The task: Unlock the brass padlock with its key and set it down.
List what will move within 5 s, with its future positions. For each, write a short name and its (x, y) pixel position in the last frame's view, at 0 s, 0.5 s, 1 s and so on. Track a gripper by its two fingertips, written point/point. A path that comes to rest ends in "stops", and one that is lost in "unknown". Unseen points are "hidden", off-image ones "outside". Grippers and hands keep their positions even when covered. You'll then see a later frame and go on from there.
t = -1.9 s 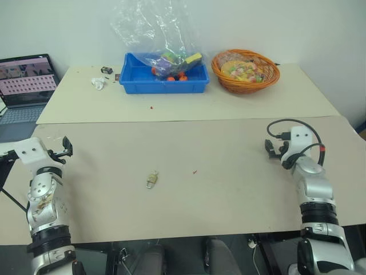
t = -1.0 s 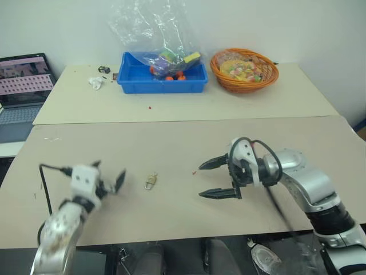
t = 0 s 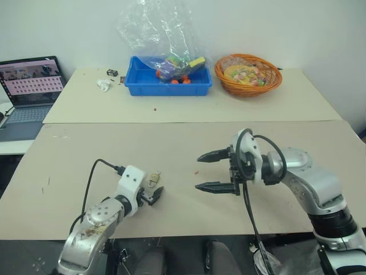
brass padlock: (154, 180) (154, 179) (153, 169) (154, 145) (165, 152) (169, 155) (168, 156) (168, 156) (164, 155) (166, 156) (168, 156)
small key: (158, 173) (158, 172) (158, 164) (163, 143) (175, 152) (179, 156) (178, 156) (177, 157) (173, 155) (174, 156) (176, 156)
left gripper: (141, 175)/(164, 186) (143, 175)/(162, 182) (151, 166)/(157, 169) (154, 139)/(157, 147) (166, 147)/(167, 154) (171, 150)/(171, 157) (169, 151)/(171, 157) (169, 151)/(170, 158) (164, 150)/(166, 156) (166, 151)/(168, 158) (168, 151)/(169, 158)
right gripper: (195, 187)/(197, 160) (195, 183)/(198, 157) (195, 178)/(199, 153) (190, 166)/(199, 146) (181, 162)/(190, 145) (176, 161)/(184, 148) (176, 160)/(182, 152) (176, 158)/(177, 156) (173, 155)/(174, 154) (172, 157)/(174, 155) (176, 150)/(179, 151)

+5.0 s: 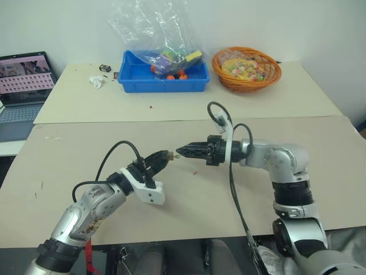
brass padlock: (168, 156) (167, 156) (166, 156) (165, 156) (165, 156) (165, 155) (172, 146) (183, 139) (181, 156) stops
left gripper: (168, 151)/(169, 158) (168, 151)/(169, 158) (167, 151)/(168, 158) (166, 151)/(167, 159) (165, 151)/(166, 159) (165, 150)/(167, 158) (165, 146)/(168, 162) (161, 143)/(170, 164) (169, 149)/(178, 160) (177, 159)/(178, 161) (175, 158)/(177, 161)
right gripper: (176, 150)/(179, 151) (173, 148)/(177, 149) (171, 150)/(175, 150) (164, 156)/(169, 156) (161, 160)/(165, 158) (163, 159)/(166, 157) (170, 150)/(172, 148) (182, 143)/(184, 141) (182, 161)/(184, 158) (184, 165)/(186, 162) (183, 162)/(185, 158)

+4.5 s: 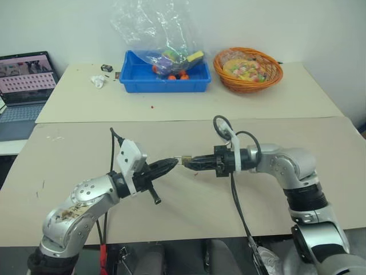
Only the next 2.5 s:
brass padlock: (184, 160) (182, 157) (181, 155) (185, 158) (196, 168) (207, 178)
left gripper: (177, 159)/(178, 161) (175, 158)/(177, 161) (174, 157)/(175, 160) (173, 159)/(175, 162) (174, 164)/(175, 166) (174, 169)/(175, 170)
right gripper: (184, 165)/(186, 162) (183, 162)/(185, 158) (181, 158)/(183, 155) (185, 160)/(187, 157) (194, 166)/(197, 166) (203, 173)/(206, 175)

